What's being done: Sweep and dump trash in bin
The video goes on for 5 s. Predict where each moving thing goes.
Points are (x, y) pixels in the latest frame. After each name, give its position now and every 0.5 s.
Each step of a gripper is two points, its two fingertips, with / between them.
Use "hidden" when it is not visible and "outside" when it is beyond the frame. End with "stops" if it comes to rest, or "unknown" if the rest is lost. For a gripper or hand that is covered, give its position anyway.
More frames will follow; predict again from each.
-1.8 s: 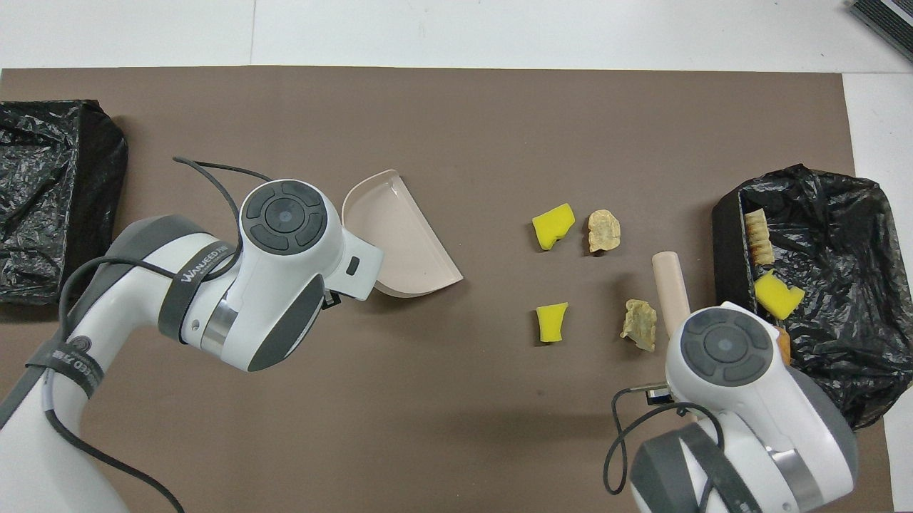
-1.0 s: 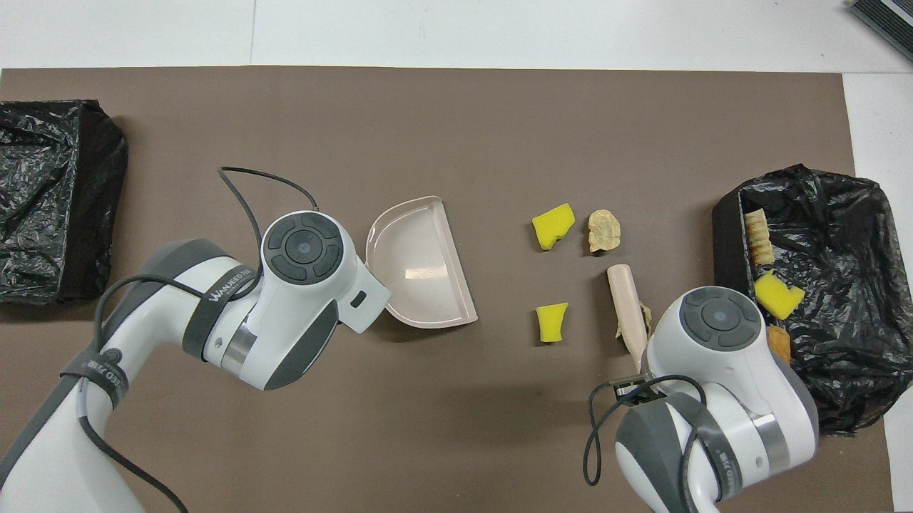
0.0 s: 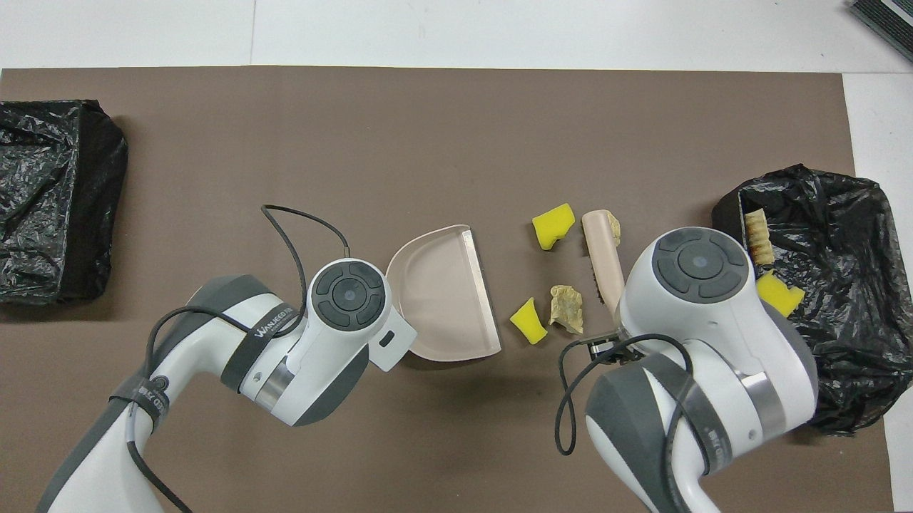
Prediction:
beige dustpan: (437, 298) (438, 298) (439, 298) (442, 310) (450, 330) (452, 332) (447, 325) (444, 319) stops
beige hand brush: (613, 286) (625, 268) (626, 265) (645, 234) (572, 277) (515, 319) (554, 326) (616, 325) (611, 353) (540, 368) (503, 370)
larger yellow sponge piece: (553, 225) (553, 225) (553, 225) (553, 225) (507, 237) (449, 242) (435, 236) (427, 229) stops
smaller yellow sponge piece: (528, 322) (528, 322) (528, 322) (528, 322) (528, 321) (510, 341) (507, 346) (508, 345) (508, 345) (488, 347) (454, 352)
oval bread piece: (603, 231) (603, 231) (603, 231) (603, 231) (536, 265) (469, 300) (456, 305) (452, 309) (452, 309) (444, 308) (428, 304)
jagged bread piece: (566, 308) (566, 308) (566, 308) (566, 308) (565, 309) hidden hidden (562, 315) (562, 315) (498, 307) (453, 307)
robot's left gripper: (352, 331)/(350, 302) (361, 333)/(353, 305) (366, 330)/(359, 311) (364, 329)/(360, 311) (370, 347)/(368, 328) (373, 357)/(369, 338) stops
robot's right gripper: (641, 350)/(624, 354) (656, 317)/(641, 322) (662, 311)/(646, 317) (681, 279)/(665, 285) (606, 318)/(592, 325) (539, 369)/(525, 375) (531, 400)/(517, 406) (649, 388)/(633, 393) (639, 412)/(624, 416) (539, 433)/(525, 435) (513, 442)/(498, 446)

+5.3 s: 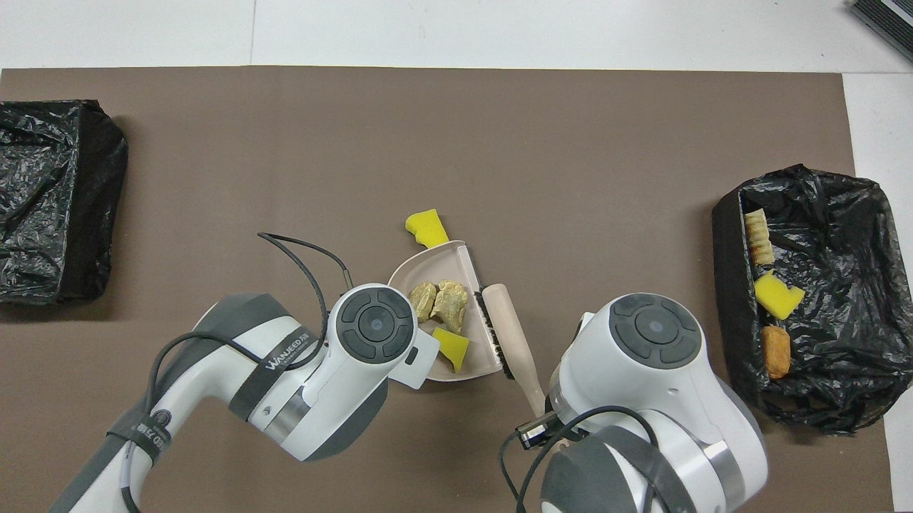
beige dustpan: (439, 315) (391, 281) (316, 226) (296, 213) (329, 224) (347, 234) (346, 235) (343, 240) (342, 240) (300, 215) (188, 180)
beige hand brush: (524, 359) (528, 316) (523, 300) (527, 297) (516, 298) (503, 274) (446, 284) (403, 288) (437, 284) (554, 265) (592, 302)
larger yellow sponge piece: (427, 229) (427, 229) (427, 229) (427, 229) (427, 229) (426, 229) (410, 231) (377, 235) (379, 237) (342, 211) (227, 179)
smaller yellow sponge piece: (451, 349) (408, 314) (336, 261) (311, 249) (339, 257) (354, 269) (353, 270) (350, 274) (348, 274) (307, 253) (196, 226)
oval bread piece: (424, 301) (374, 268) (299, 218) (281, 202) (316, 212) (332, 221) (330, 221) (323, 220) (322, 218) (277, 194) (160, 163)
jagged bread piece: (449, 304) (407, 269) (331, 215) (313, 205) (345, 216) (362, 227) (359, 226) (349, 224) (349, 222) (305, 196) (188, 161)
robot's left gripper: (362, 347)/(357, 329) (311, 318)/(304, 299) (230, 264)/(220, 247) (215, 242)/(209, 224) (250, 242)/(246, 225) (265, 250)/(263, 232) (266, 251)/(264, 234) (264, 252)/(263, 234) (263, 250)/(262, 232) (222, 230)/(220, 212) (94, 203)/(90, 182)
robot's right gripper: (558, 429)/(543, 437) (574, 366)/(560, 376) (570, 355)/(556, 365) (574, 351)/(560, 360) (554, 355)/(540, 363) (527, 329)/(512, 333) (456, 342)/(442, 345) (399, 352)/(384, 353) (442, 368)/(425, 370) (579, 330)/(560, 332) (622, 377)/(603, 378)

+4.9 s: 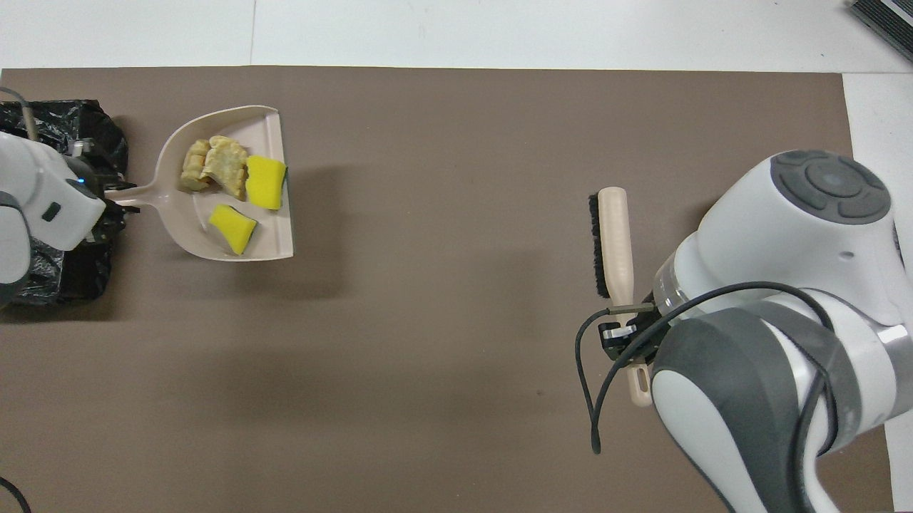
beige dustpan: (222, 184) (79, 169) (16, 175) hidden hidden hidden hidden (46, 158) (157, 157) (311, 159) (391, 165)
beige hand brush: (619, 285) (507, 356) (464, 406) (458, 406) (459, 389) stops
larger yellow sponge piece: (265, 181) (108, 174) hidden hidden (16, 211) (45, 241) (50, 246) stops
smaller yellow sponge piece: (233, 228) (80, 221) hidden hidden hidden (3, 239) stops
oval bread piece: (195, 164) (49, 161) hidden hidden hidden (9, 192) (25, 202) hidden (27, 204) hidden (27, 204)
jagged bread piece: (225, 165) (69, 148) hidden hidden hidden (40, 188) (54, 192) hidden (56, 192) hidden (56, 192)
robot's left gripper: (128, 206)/(125, 186) outside outside outside outside outside outside outside (30, 135)/(35, 112) (230, 197)/(221, 178) (356, 242)/(340, 232)
robot's right gripper: (638, 357)/(619, 358) (511, 436)/(492, 436) (470, 475)/(454, 476) (474, 473)/(458, 474) (470, 446)/(454, 447) (471, 445)/(456, 446) (506, 409)/(454, 414) (564, 315)/(508, 319) (656, 245)/(597, 245) (757, 232)/(688, 230) (879, 250)/(794, 251)

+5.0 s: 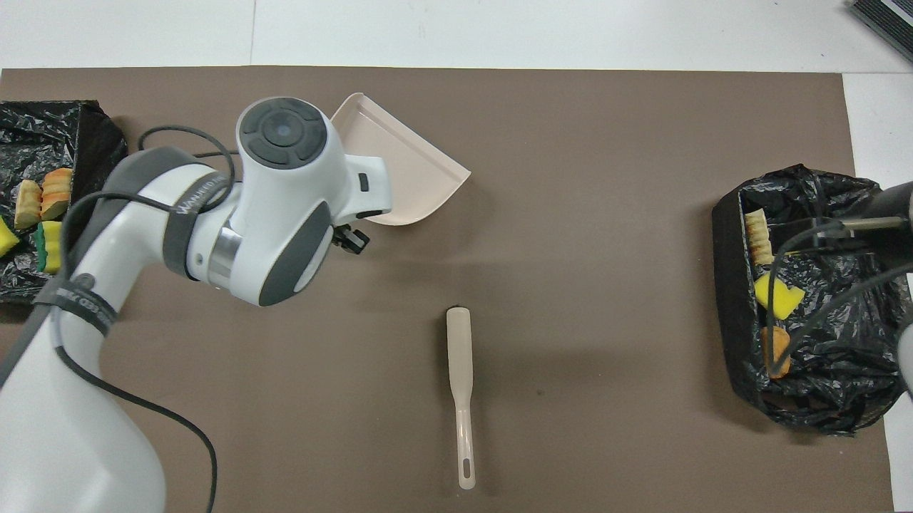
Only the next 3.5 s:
beige dustpan: (388, 164) (417, 179) (439, 193) stops
robot's left gripper: (343, 238)/(327, 227) (422, 254)/(404, 250) (454, 261)/(436, 262) (465, 262)/(433, 265) (416, 216)/(360, 221) (271, 190)/(210, 186) (112, 191)/(40, 177) (44, 204)/outside
robot's right gripper: (866, 246)/(782, 247) (907, 269)/(819, 268) (898, 262)/(813, 264) stops

